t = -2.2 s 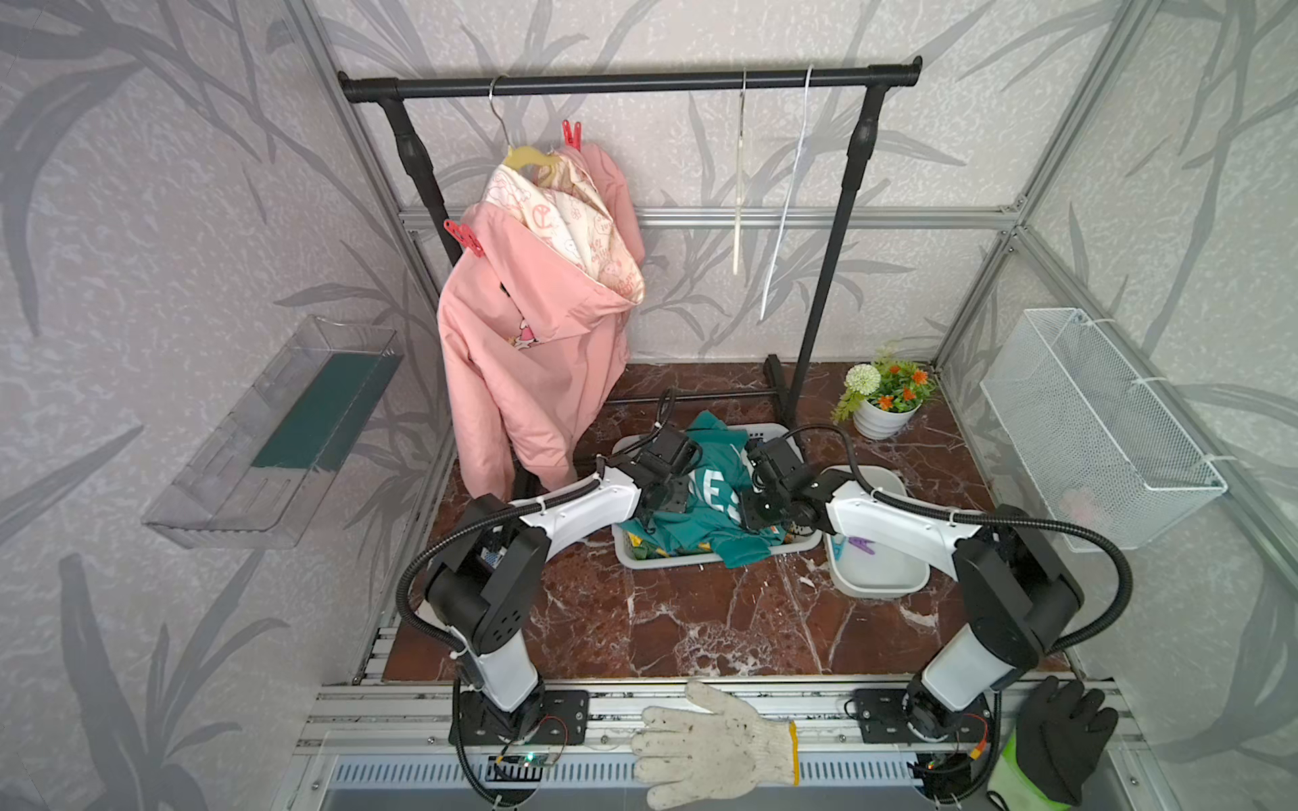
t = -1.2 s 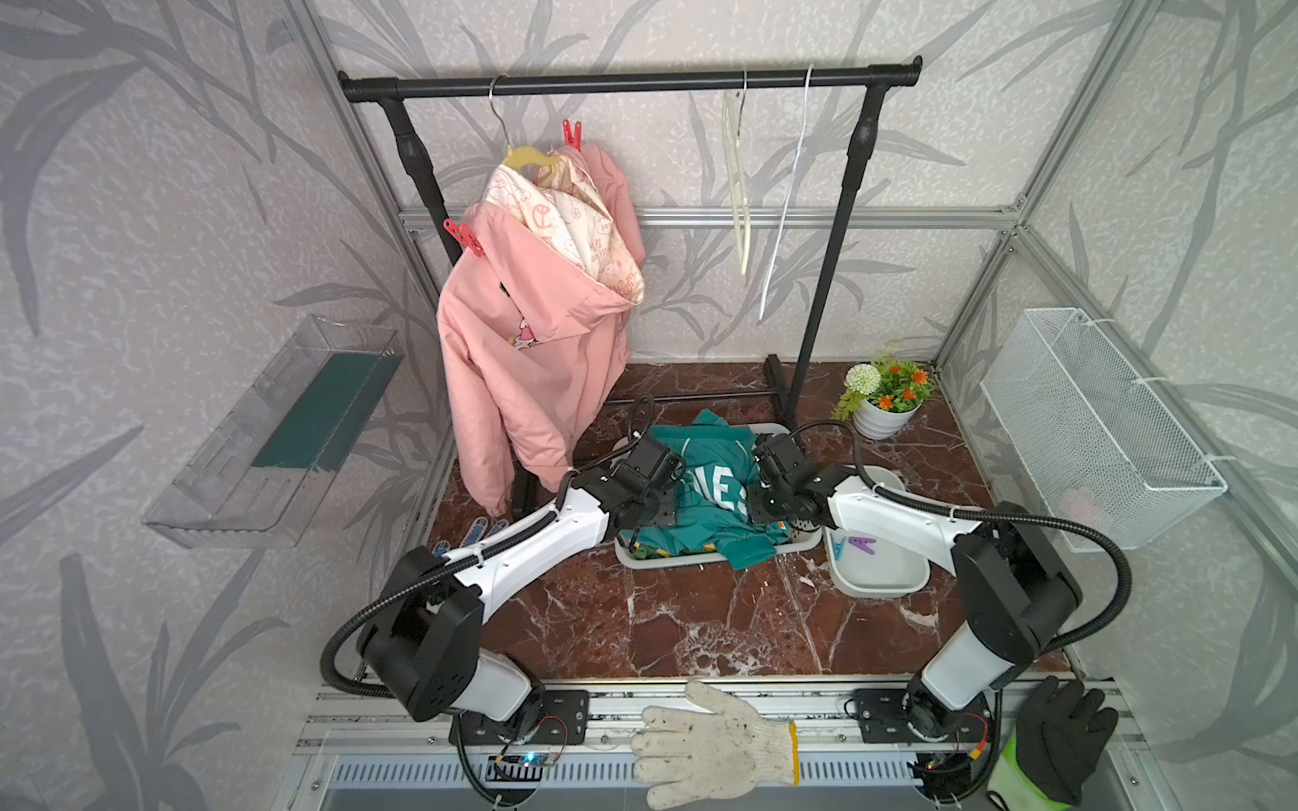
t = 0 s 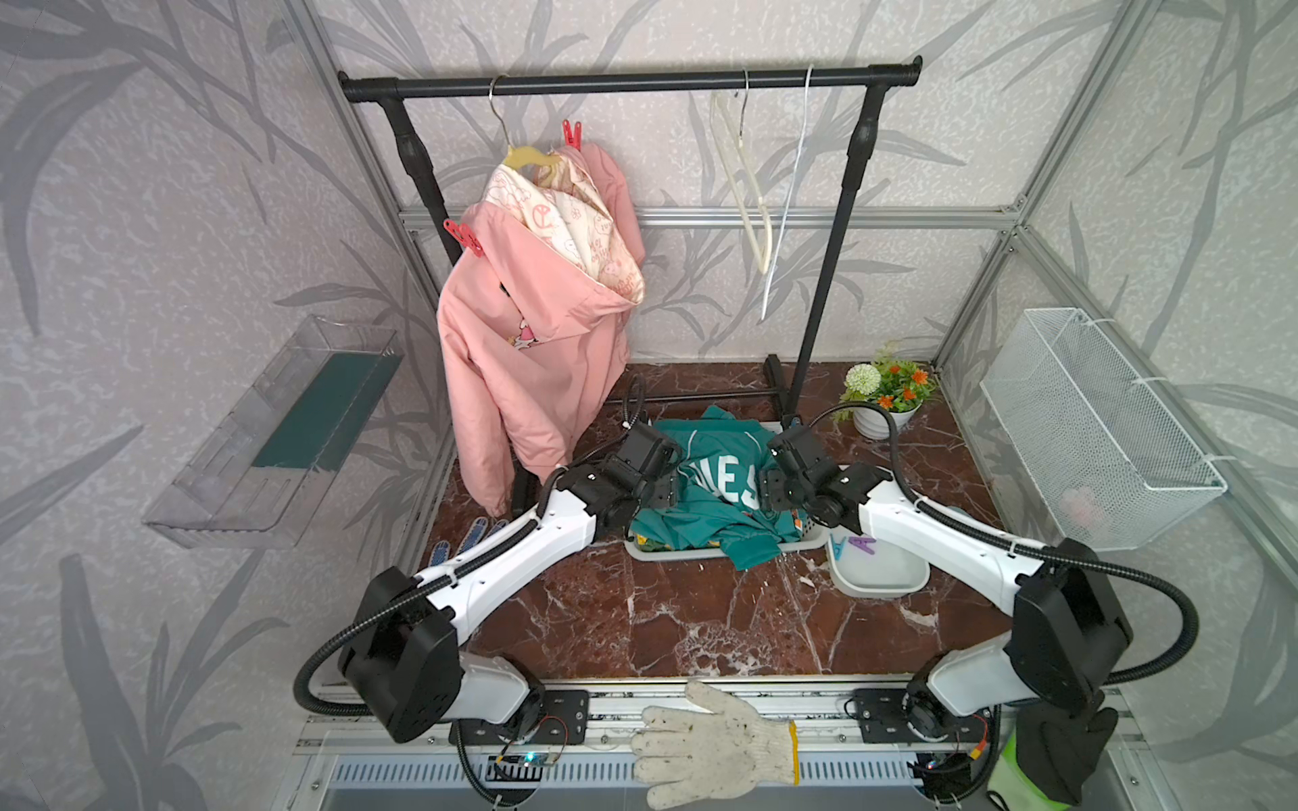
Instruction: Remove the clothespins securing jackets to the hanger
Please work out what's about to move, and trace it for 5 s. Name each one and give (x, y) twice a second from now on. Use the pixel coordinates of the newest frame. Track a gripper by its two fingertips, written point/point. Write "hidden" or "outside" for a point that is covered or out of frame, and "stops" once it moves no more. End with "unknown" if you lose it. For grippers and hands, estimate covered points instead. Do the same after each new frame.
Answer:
red clothespin: (572, 134) (572, 134) (572, 134) (572, 134) (572, 134) (574, 134) (569, 134) (557, 134) (553, 132) (553, 129) (536, 128)
left gripper: (677, 474)/(673, 495) (652, 444)/(650, 475) (624, 394)/(626, 429) (545, 349)/(550, 389) (450, 301)/(478, 352) (463, 295)/(480, 335) (483, 293)/(490, 329) (500, 291)/(498, 321) (504, 290)/(501, 309) stops
right gripper: (760, 483)/(765, 503) (741, 447)/(747, 472) (694, 466)/(702, 484) (704, 483)/(710, 497) stops

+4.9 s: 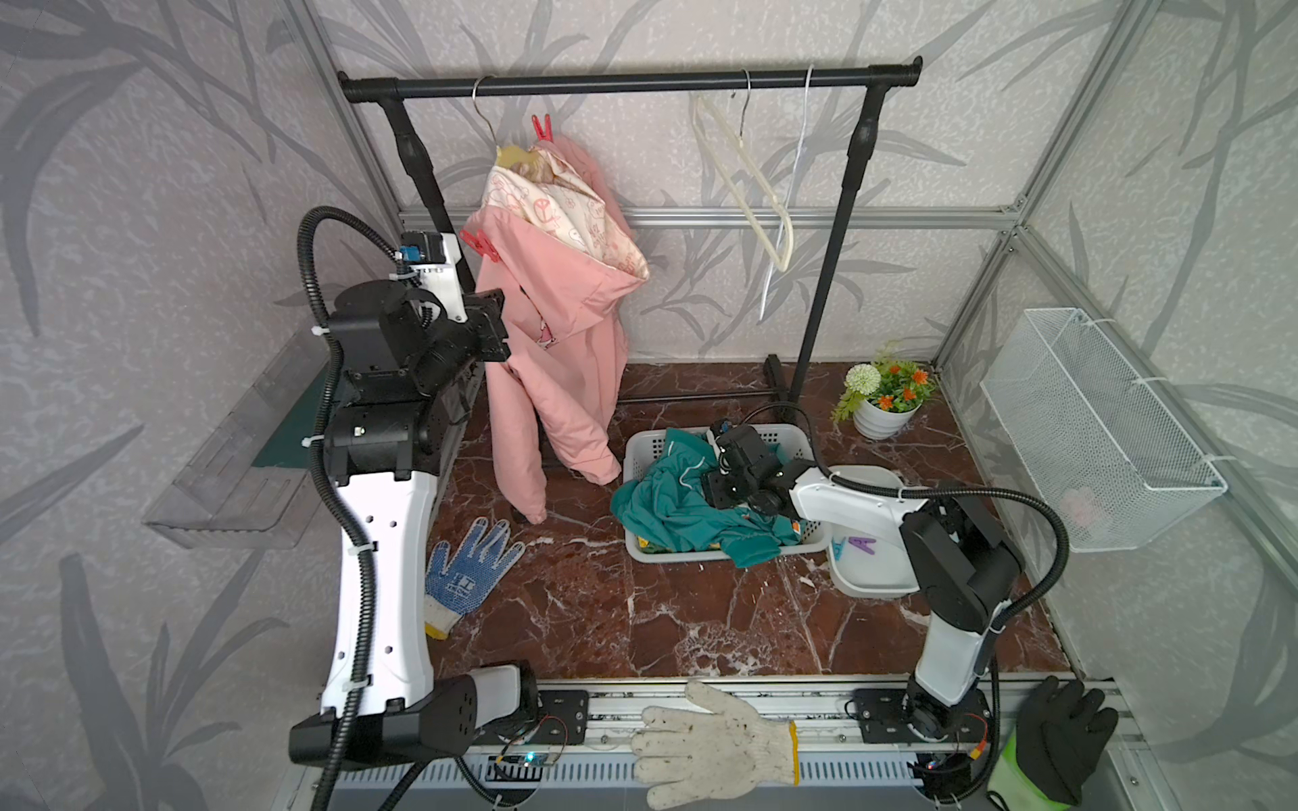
pink hooded jacket: (554, 312) (538, 309) (545, 305) (556, 308) (560, 324) (570, 351) (604, 365) (616, 367) stops
wooden hanger: (515, 172) (502, 167) (503, 152) (515, 152) (521, 168) (544, 201) (590, 219) (600, 216) stops
red clothespin: (542, 128) (521, 129) (526, 116) (544, 116) (550, 126) (574, 158) (625, 178) (643, 172) (653, 169) stops
red clothespin: (479, 243) (473, 233) (475, 221) (487, 225) (485, 247) (503, 278) (538, 290) (541, 295) stops
teal jacket: (700, 501) (701, 501) (702, 501) (702, 501) (704, 501) (712, 495) (720, 493) stops
left gripper: (501, 292)/(501, 302) (497, 280)/(497, 291) (497, 268)/(497, 279) (505, 272)/(505, 282) (505, 296)/(505, 306) (519, 326)/(519, 337) (550, 337)/(550, 345) (555, 345)/(555, 355) stops
right gripper: (704, 485)/(710, 499) (704, 485)/(710, 499) (704, 485)/(710, 499) (704, 485)/(710, 499) (704, 485)/(712, 499) (712, 474)/(718, 489) (734, 460)/(740, 478) (744, 435)/(754, 457) (724, 417)/(735, 439) (702, 401)/(712, 422) (694, 387)/(704, 401)

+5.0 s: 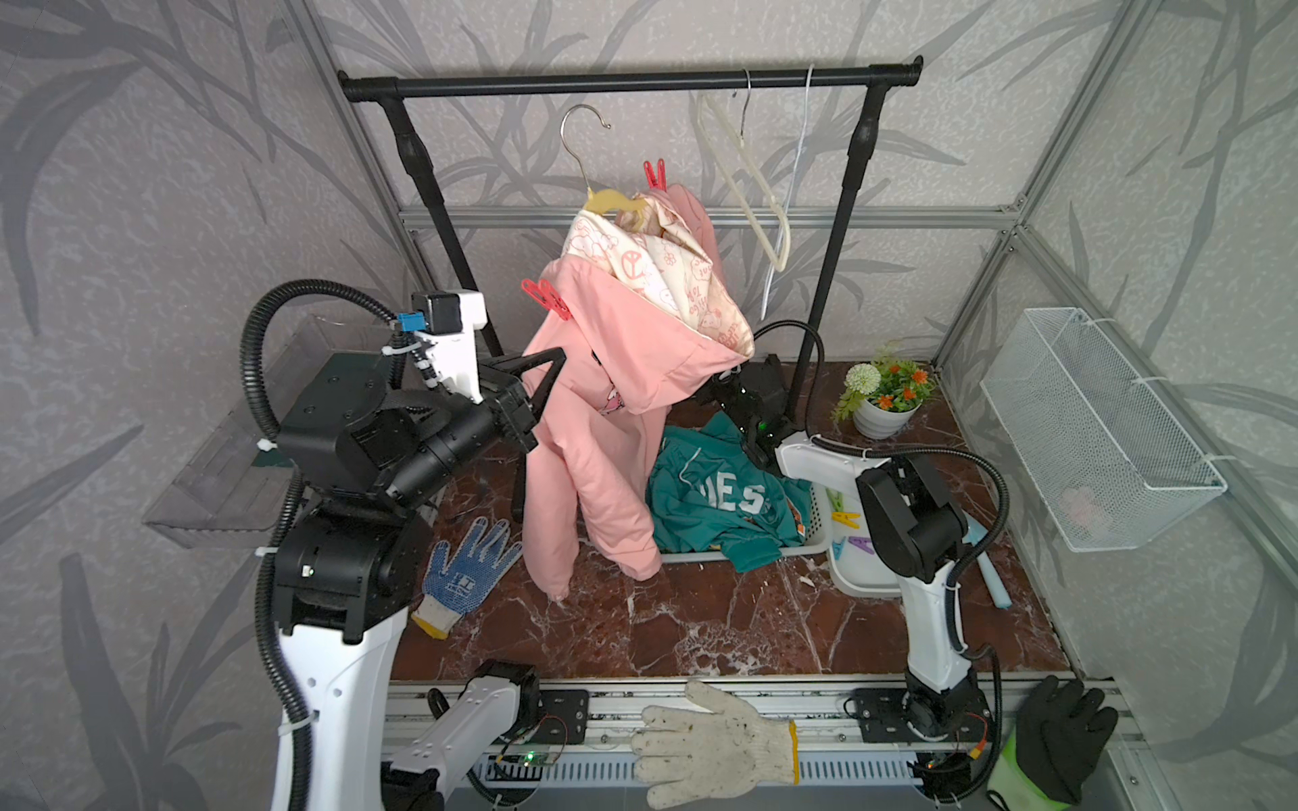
pink hooded jacket: (625, 371) (627, 371) (627, 377) (636, 392) (660, 396) (675, 407) (685, 424) (692, 430) (692, 432) (698, 429) (707, 424)
wooden hanger: (609, 219) (609, 219) (610, 224) (622, 239) (651, 251) (679, 268) (706, 288) (716, 298) (714, 302) (716, 297) (722, 289)
red clothespin: (655, 174) (659, 172) (657, 180) (673, 199) (711, 212) (738, 234) (759, 264) (767, 274) (756, 282) (754, 278) (756, 271)
red clothespin: (546, 298) (544, 298) (547, 303) (556, 314) (581, 320) (608, 329) (637, 341) (645, 349) (651, 347) (663, 339) (675, 330)
left gripper: (562, 351)/(562, 359) (562, 353)/(562, 361) (564, 355)/(564, 363) (568, 364)/(570, 372) (590, 367)/(592, 376) (612, 374)/(613, 382) (635, 381)/(635, 389) (641, 387)/(641, 395) (647, 383)/(647, 391) (659, 374)/(659, 382) (671, 365)/(671, 373)
right gripper: (694, 387)/(704, 401) (694, 385)/(704, 399) (697, 384)/(707, 400) (718, 404)/(726, 425) (750, 415)/(758, 449) (769, 436)/(778, 473) (781, 464)/(789, 499) (781, 472)/(791, 505) (720, 531)/(738, 568) (666, 536)/(684, 572) (616, 524)/(631, 559)

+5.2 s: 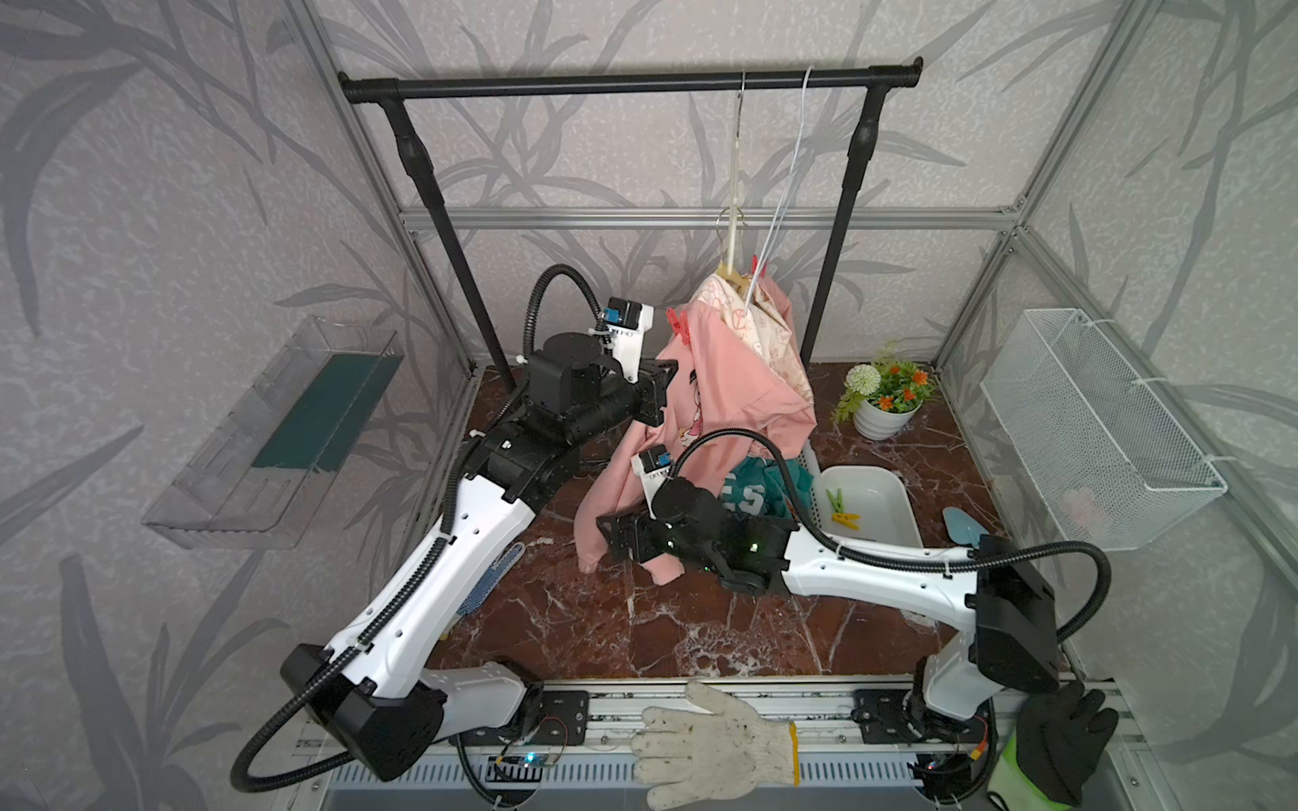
pink hooded jacket: (710, 422) (718, 421) (726, 420) (736, 434) (740, 444) (740, 446) (742, 446) (742, 448) (744, 450) (748, 454) (752, 462)
wooden hanger: (724, 286) (738, 288) (752, 290) (750, 335) (742, 351) (740, 355) (736, 359) (732, 363) (736, 371) (755, 389) (779, 422)
red clothespin: (756, 268) (773, 269) (789, 270) (787, 310) (779, 320) (775, 324) (767, 326) (760, 326) (763, 333) (785, 345) (819, 377)
red clothespin: (679, 326) (691, 330) (702, 335) (698, 379) (694, 401) (692, 405) (688, 410) (688, 418) (689, 426) (704, 442) (726, 470)
left gripper: (675, 361)/(675, 369) (685, 366)/(685, 374) (696, 371)/(696, 379) (694, 414)/(694, 422) (689, 434)/(689, 440) (688, 438)/(688, 444) (684, 442)/(684, 448) (679, 448)/(681, 454) (679, 458)/(684, 464) (692, 470)/(696, 476) (714, 493)/(718, 499)
right gripper: (596, 519)/(610, 554) (647, 504)/(653, 539) (698, 489)/(696, 525) (716, 499)/(712, 531) (720, 507)/(718, 541) (710, 513)/(714, 547) (726, 533)/(738, 568) (763, 527)/(775, 564) (813, 497)/(821, 533) (878, 430)/(880, 458) (858, 387)/(878, 418)

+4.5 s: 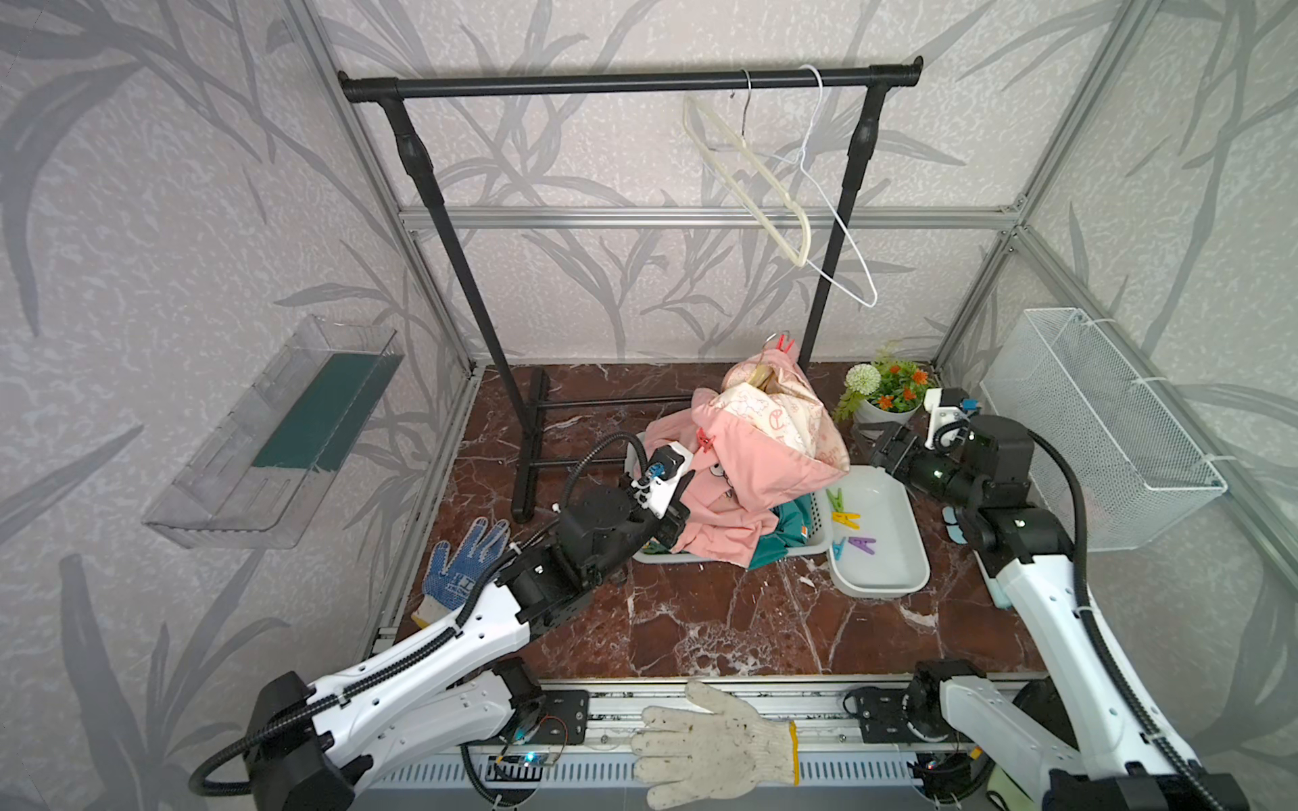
wooden hanger: (755, 389) (779, 422) (795, 435) (802, 444) stops
red clothespin: (785, 345) (819, 377) (836, 398) (845, 407) (851, 410) (855, 411) (860, 412) (873, 459) (880, 513) (865, 526) (862, 525)
red clothespin: (704, 442) (726, 470) (744, 490) (751, 500) stops
left gripper: (692, 470)/(696, 476) (714, 493)/(718, 499) (733, 506)/(737, 512) (741, 513)/(745, 519) stops
right gripper: (878, 430)/(880, 458) (858, 387)/(878, 418) (845, 387)/(860, 417) (845, 395)/(853, 416) (849, 401)/(855, 414) (853, 403)/(859, 414) (858, 405)/(864, 414) (876, 452)/(881, 461) (886, 504)/(891, 514) (874, 490)/(893, 511) (850, 486)/(872, 512)

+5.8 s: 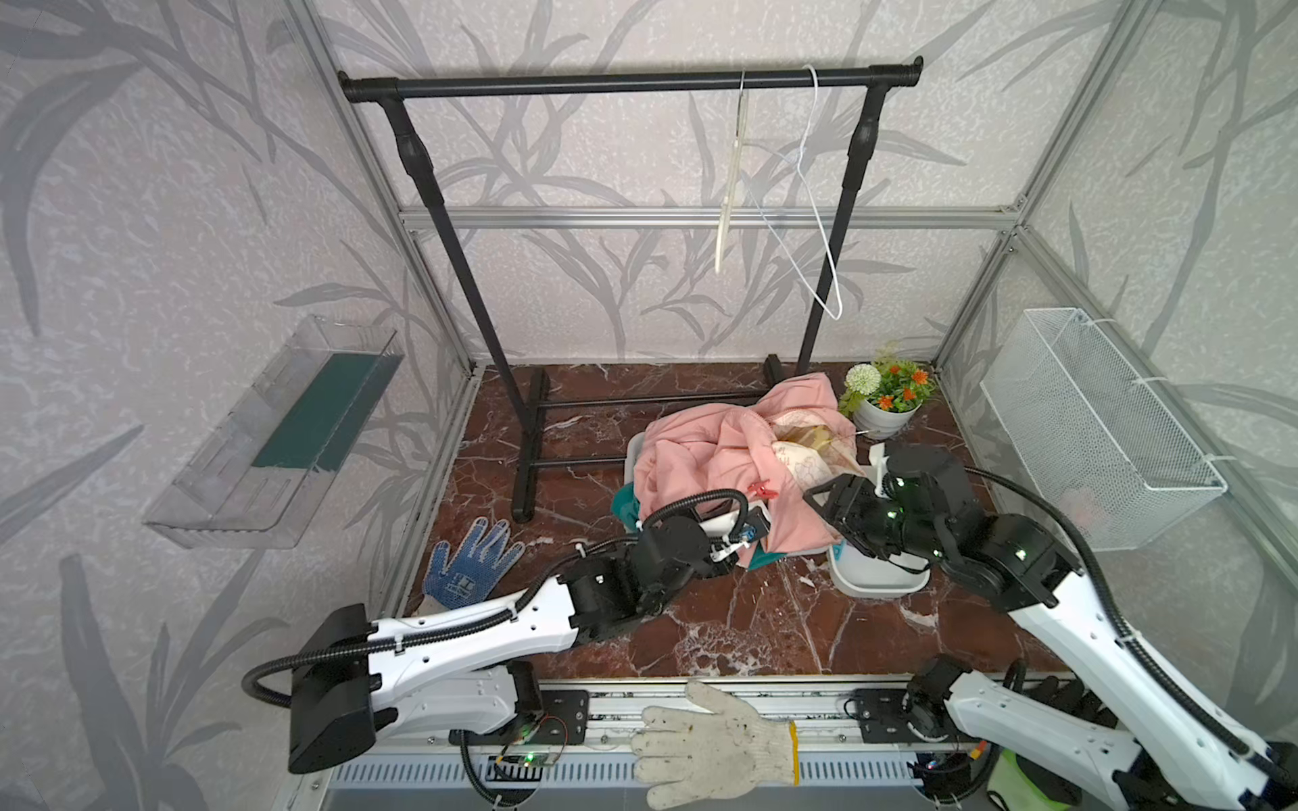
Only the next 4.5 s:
red clothespin: (763, 493) (765, 491) (768, 489) (770, 490) (774, 489) (784, 482) (779, 483) (787, 485) (819, 489) (842, 499)
left gripper: (755, 507)/(759, 513) (758, 506)/(762, 512) (762, 505)/(766, 511) (764, 506)/(768, 513) (765, 505)/(769, 511) (766, 505)/(770, 511) (766, 503)/(770, 509) (764, 500)/(768, 506) (767, 496)/(771, 502) (777, 488)/(781, 494)
right gripper: (805, 493)/(827, 521) (786, 486)/(806, 512) (766, 480)/(785, 503) (767, 482)/(779, 498) (772, 481)/(780, 493) (787, 476)/(792, 486) (782, 477)/(786, 487) (790, 478)/(794, 487) (819, 483)/(823, 491) (844, 493)/(848, 502)

